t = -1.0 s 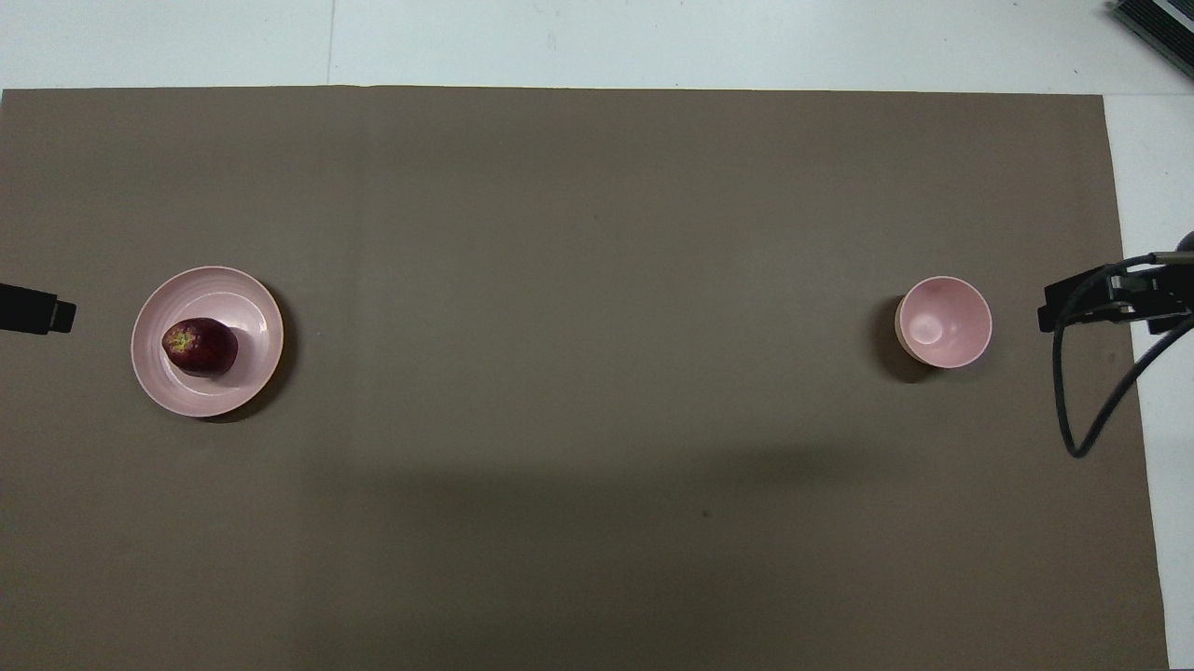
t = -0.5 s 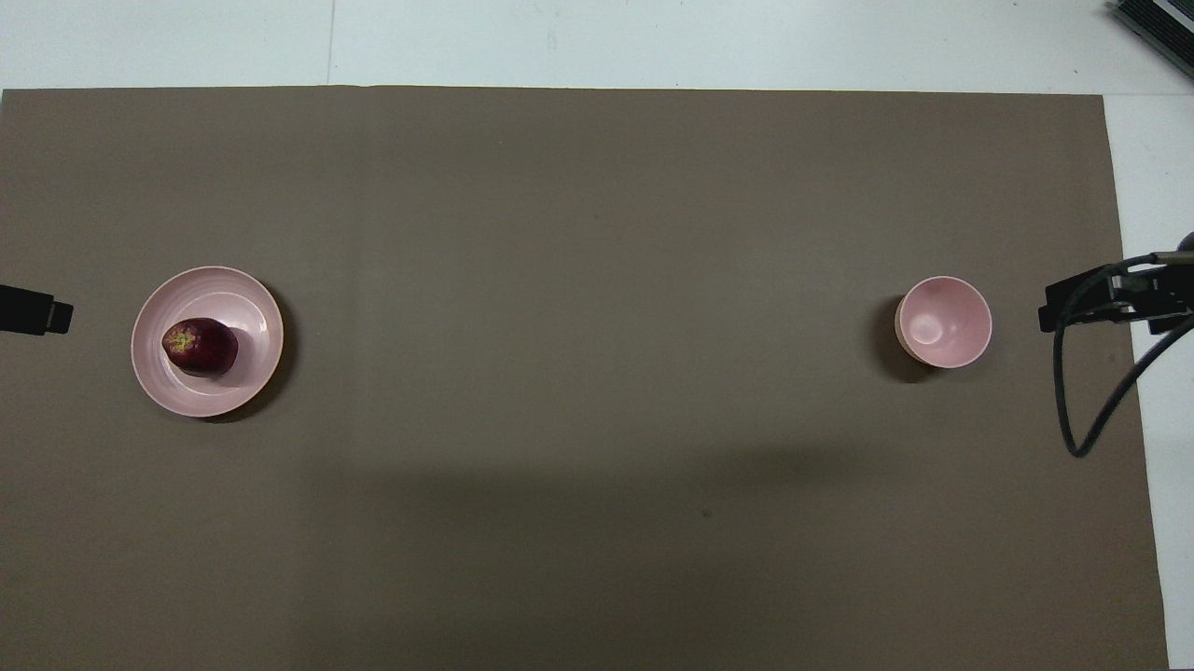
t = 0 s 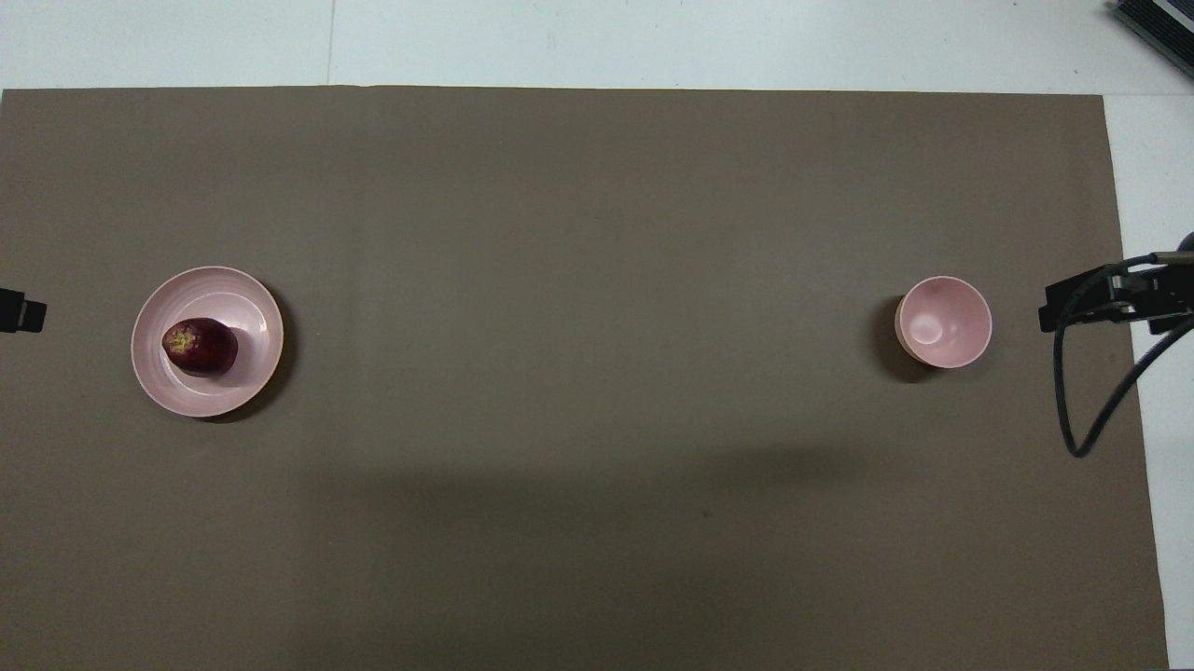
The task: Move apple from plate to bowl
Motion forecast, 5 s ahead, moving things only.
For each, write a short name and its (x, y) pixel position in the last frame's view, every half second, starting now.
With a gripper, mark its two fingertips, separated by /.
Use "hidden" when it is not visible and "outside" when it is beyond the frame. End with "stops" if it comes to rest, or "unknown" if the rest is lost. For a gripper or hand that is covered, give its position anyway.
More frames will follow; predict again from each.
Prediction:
dark red apple: (200, 347) (200, 347) (200, 347) (200, 347) (200, 347) (199, 346) (222, 337) (304, 326) (486, 344) (569, 349) (579, 351)
robot's left gripper: (31, 316)/outside (47, 328)/outside (114, 322)/(16, 312) (154, 329)/(70, 326) (210, 330)/(137, 328) (215, 338)/(160, 337) (213, 326)/(159, 324) (349, 314)/(304, 317) (504, 325)/(463, 335) (583, 336)/(542, 349) (586, 337)/(546, 351)
robot's right gripper: (1154, 320)/(1050, 318) (1153, 320)/(1050, 319) (1149, 347)/(1047, 344) (1087, 375)/(995, 372) (1007, 377)/(927, 373) (894, 375)/(824, 352) (772, 376)/(713, 340) (720, 381)/(671, 330) (644, 383)/(613, 317) (596, 386)/(574, 315) (582, 384)/(564, 322)

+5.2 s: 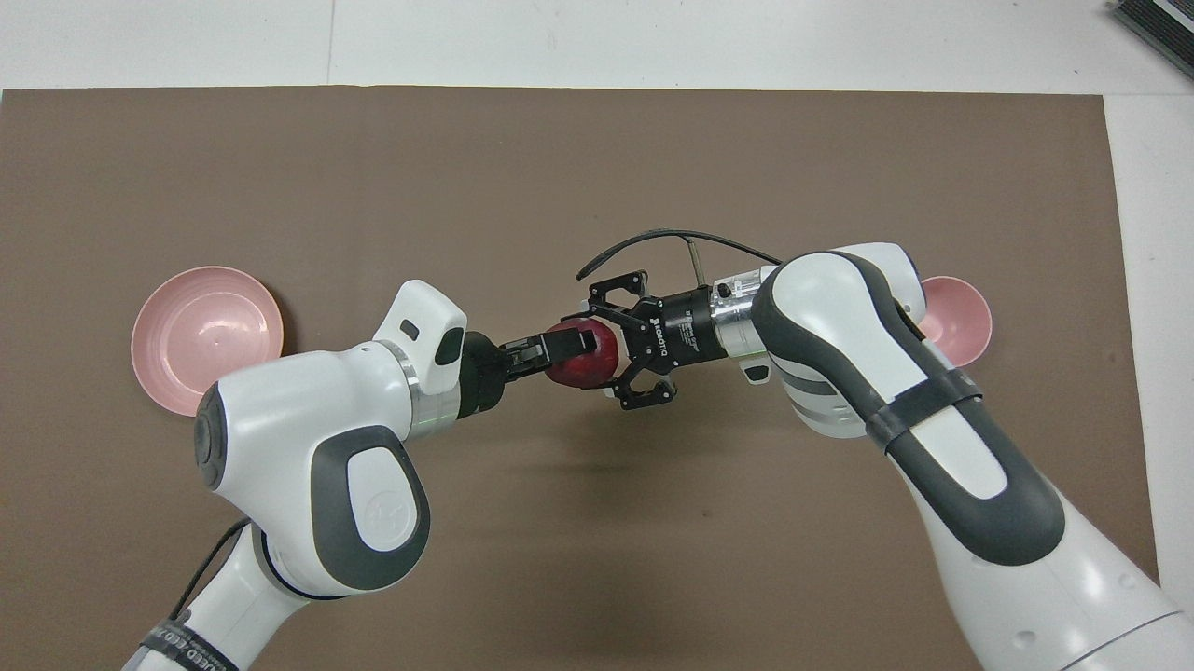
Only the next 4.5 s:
dark red apple: (582, 352) (587, 349) (633, 327) (752, 300) (856, 293) (932, 303) (947, 317) (943, 325) stops
robot's left gripper: (586, 336)/(546, 351) (595, 338)/(541, 359) (540, 309)/(485, 328) (344, 303)/(265, 296) (110, 284)/(3, 261) (67, 289)/outside (58, 288)/outside stops
robot's right gripper: (581, 383)/(564, 324) (582, 382)/(565, 323) (631, 351)/(609, 296) (764, 310)/(726, 267) (898, 281)/(849, 262) (969, 289)/(916, 283) (969, 303)/(913, 300) (999, 286)/(929, 286) (1046, 289)/(962, 290) (1125, 315)/(1025, 311)

